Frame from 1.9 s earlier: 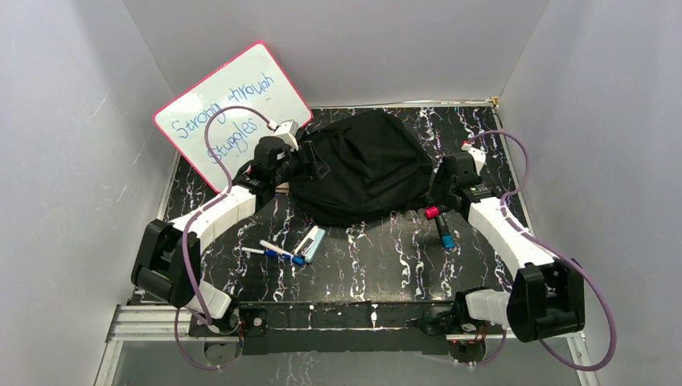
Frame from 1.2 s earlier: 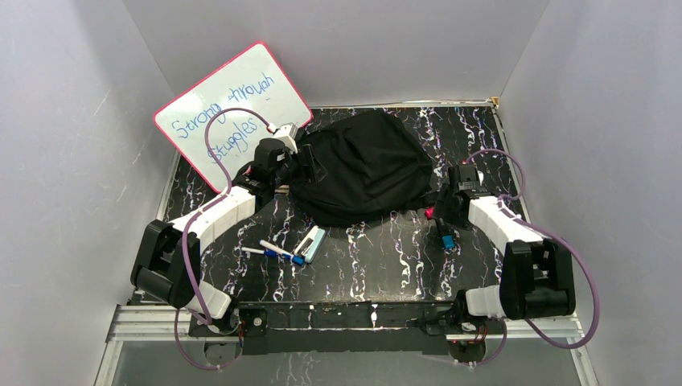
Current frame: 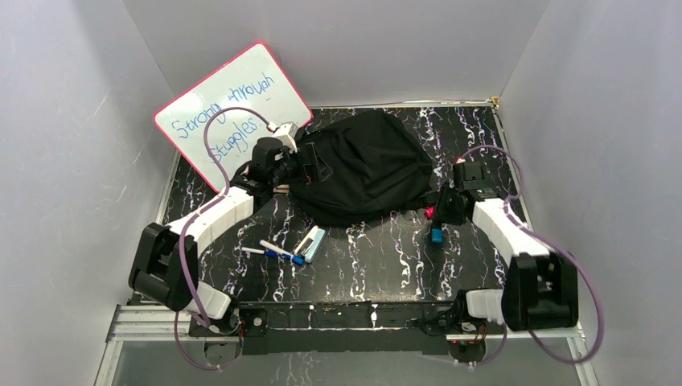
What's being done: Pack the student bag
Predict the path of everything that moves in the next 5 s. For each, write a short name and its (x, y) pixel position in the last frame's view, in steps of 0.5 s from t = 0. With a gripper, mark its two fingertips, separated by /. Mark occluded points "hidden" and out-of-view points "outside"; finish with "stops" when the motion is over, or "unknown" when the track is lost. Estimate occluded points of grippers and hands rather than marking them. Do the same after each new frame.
black highlighter with blue cap: (438, 225) (398, 198) (384, 184) (382, 182) (380, 182) (371, 178) (326, 161) (318, 160) (320, 162) stops
left gripper: (332, 172)/(310, 184) (357, 178)/(332, 192) (372, 181)/(349, 195) (379, 181)/(359, 194) (380, 182)/(367, 191) (373, 179)/(365, 183) (333, 162)/(321, 170) (325, 162)/(315, 169) (327, 164)/(317, 170) stops
right gripper: (434, 219)/(444, 223) (395, 189)/(406, 196) (382, 175)/(393, 185) (378, 173)/(391, 183) (378, 172)/(392, 184) (380, 168)/(396, 184) (385, 158)/(400, 171) (371, 160)/(383, 161) (351, 151)/(361, 151) (346, 150)/(354, 150) (340, 149)/(347, 148)

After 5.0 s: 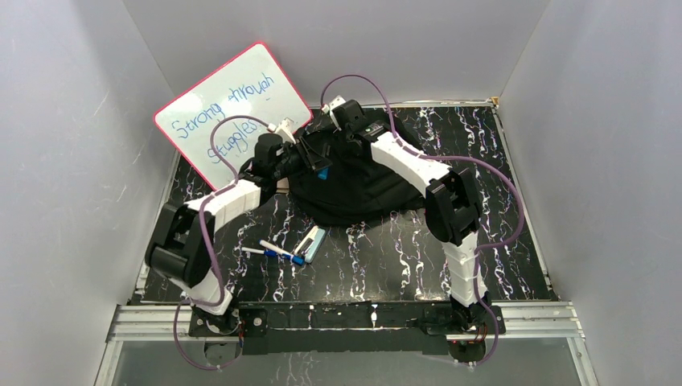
black highlighter with blue cap: (325, 161) (336, 149) (349, 151) hidden hidden hidden hidden hidden hidden hidden hidden
left gripper: (331, 162)/(322, 168) (340, 150)/(331, 157) (351, 151)/(344, 157) (358, 154)/(350, 159) (361, 152)/(352, 157) (358, 155)/(348, 161) (344, 166)/(333, 174) (330, 178)/(317, 187) (321, 186)/(307, 195) stops
right gripper: (340, 149)/(346, 148) (348, 147)/(354, 147) (351, 146)/(356, 146) (354, 146)/(360, 146) (359, 145)/(365, 145) (364, 146)/(370, 146) (367, 149)/(375, 150) (371, 152)/(380, 153) (399, 172)/(411, 175) (429, 197)/(443, 204) (430, 201)/(447, 212)

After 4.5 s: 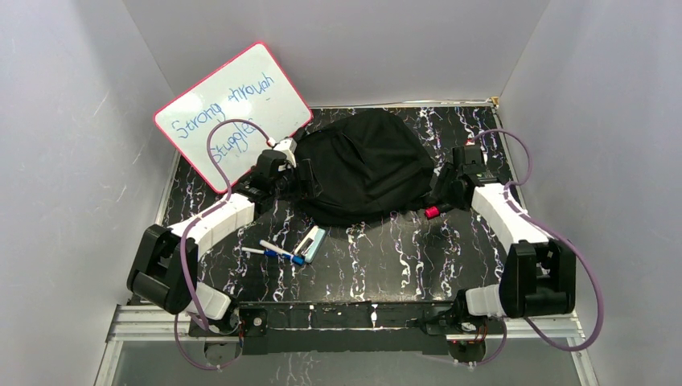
black highlighter with pink cap: (440, 209) (440, 209) (443, 209) (444, 210) (423, 201) (375, 194) (352, 184) (344, 182) (333, 186) (323, 190) (316, 193)
left gripper: (322, 190)/(309, 198) (322, 190)/(309, 198) (322, 190)/(309, 198) (322, 190)/(309, 198) (333, 179)/(313, 190) (340, 161)/(319, 176) (343, 162)/(319, 175) (345, 166)/(323, 178) (335, 171)/(317, 181) (324, 176)/(310, 184) (315, 179)/(305, 186)
right gripper: (430, 198)/(444, 206) (430, 202)/(448, 212) (436, 202)/(449, 211) (440, 204)/(450, 210) (418, 193)/(428, 199) (372, 189)/(381, 192) (348, 177)/(358, 181) (341, 175)/(352, 182) (341, 169)/(352, 173) (340, 162)/(352, 164) (341, 157)/(353, 156)

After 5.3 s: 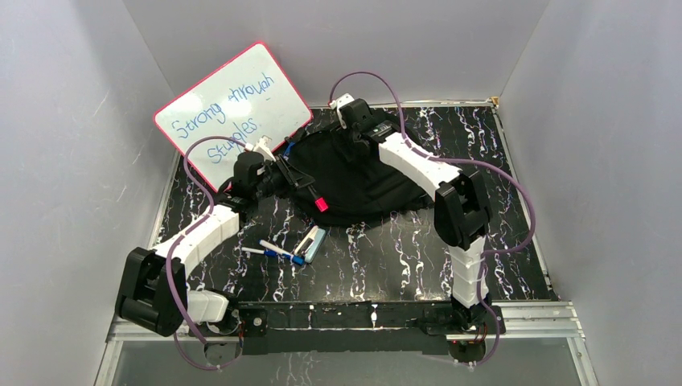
black highlighter with pink cap: (314, 194) (314, 193) (319, 174) (326, 143) (339, 139) (350, 146) stops
left gripper: (313, 179)/(304, 187) (313, 179)/(304, 186) (318, 162)/(309, 168) (322, 132)/(316, 138) (335, 129)/(329, 136) (347, 140)/(342, 145) (349, 140)/(342, 147) (350, 141)/(341, 149) (332, 149)/(322, 157) (336, 157)/(327, 163) (346, 154)/(337, 159)
right gripper: (343, 155)/(354, 154) (346, 154)/(352, 153) (347, 153)/(352, 152) (353, 148)/(358, 147) (357, 142)/(362, 142) (359, 138)/(365, 138) stops

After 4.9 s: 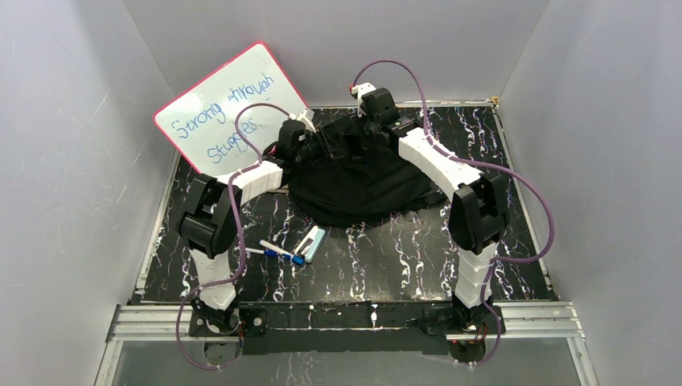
left gripper: (345, 154)/(337, 159) (349, 157)/(341, 162) (353, 159)/(344, 164) (357, 156)/(348, 160) (364, 149)/(357, 153) (364, 153)/(355, 157) (338, 159)/(326, 167) (296, 192)/(285, 200) (273, 226)/(259, 236) (261, 248)/(245, 264) (259, 254)/(244, 273)
right gripper: (363, 136)/(369, 136) (363, 136)/(369, 136) (363, 136)/(369, 136) (363, 136)/(369, 136) (363, 136)/(369, 136) (364, 136)/(370, 136) (364, 137)/(370, 137) (359, 145)/(371, 144) (343, 167)/(355, 170) (331, 181)/(344, 187) (332, 181)/(345, 186)

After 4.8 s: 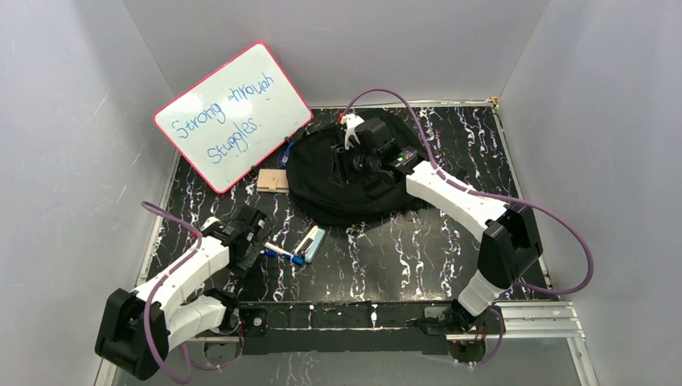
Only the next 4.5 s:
white pen with blue cap: (260, 252) (260, 252) (260, 252) (260, 252) (259, 250) (259, 247) (270, 207) (301, 181) (310, 175) (313, 174)
left gripper: (259, 254)/(244, 273) (259, 254)/(245, 273) (261, 241)/(248, 260) (263, 239)/(250, 257) (261, 243)/(252, 253) (259, 243)/(253, 250) (268, 201)/(264, 210) (301, 174)/(294, 182) (311, 168)/(304, 175) (314, 166)/(308, 174)
right gripper: (331, 180)/(344, 186) (334, 181)/(345, 187) (335, 182)/(346, 188) (335, 182)/(346, 188) (335, 182)/(346, 188) (337, 184)/(348, 190) (325, 184)/(341, 191) (315, 179)/(336, 190) stops

